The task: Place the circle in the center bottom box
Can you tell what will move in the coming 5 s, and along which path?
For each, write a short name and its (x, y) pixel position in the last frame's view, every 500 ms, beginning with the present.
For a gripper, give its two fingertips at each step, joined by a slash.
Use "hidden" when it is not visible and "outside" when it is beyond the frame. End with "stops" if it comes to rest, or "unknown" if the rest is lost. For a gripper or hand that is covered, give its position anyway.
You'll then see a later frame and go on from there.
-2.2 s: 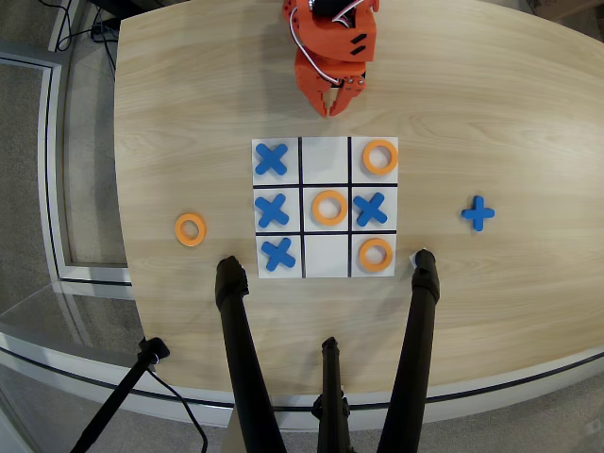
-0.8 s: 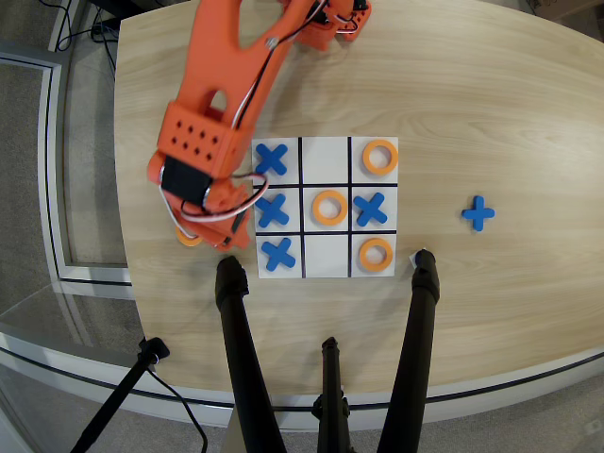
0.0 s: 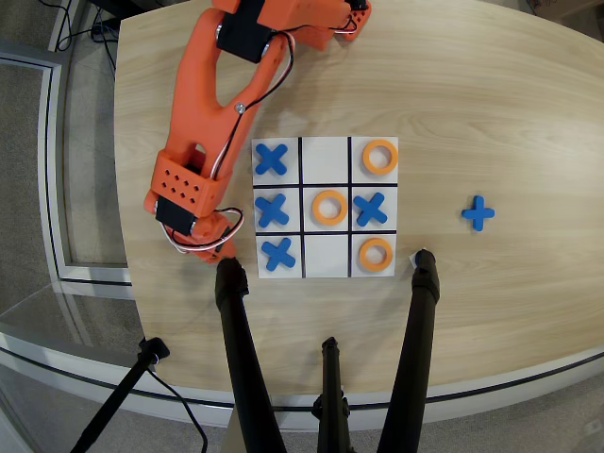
orange ring: hidden hidden hidden hidden hidden hidden (289, 160) (303, 152) (321, 144) (322, 151) (324, 155)
gripper: (203, 236)/(222, 249) (193, 234)/(211, 246) (193, 230)/(211, 242) (193, 227)/(200, 232) (188, 219)/(191, 221) (206, 193)/(209, 195) (256, 212)/(259, 214) (327, 136)/(330, 137) (334, 148)/(337, 148) (336, 152)/(339, 153) (338, 155)/(341, 156)

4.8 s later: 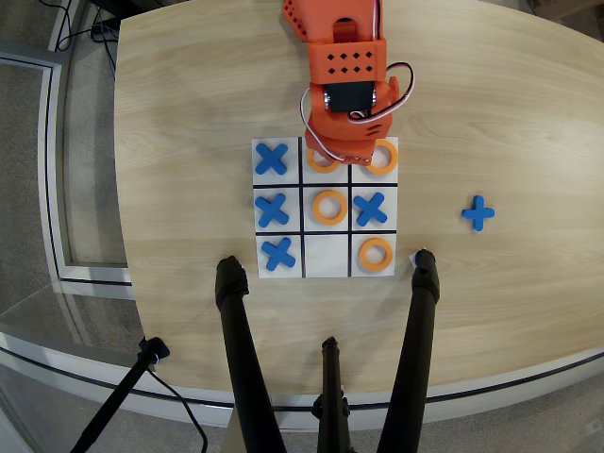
gripper: (337, 155)/(340, 156) (338, 159)/(351, 162) (336, 163)/(353, 166) (332, 102)/(348, 102) (330, 107)/(343, 106) (324, 111)/(325, 111) (255, 83)/(255, 84) (232, 13)/(232, 13) stops

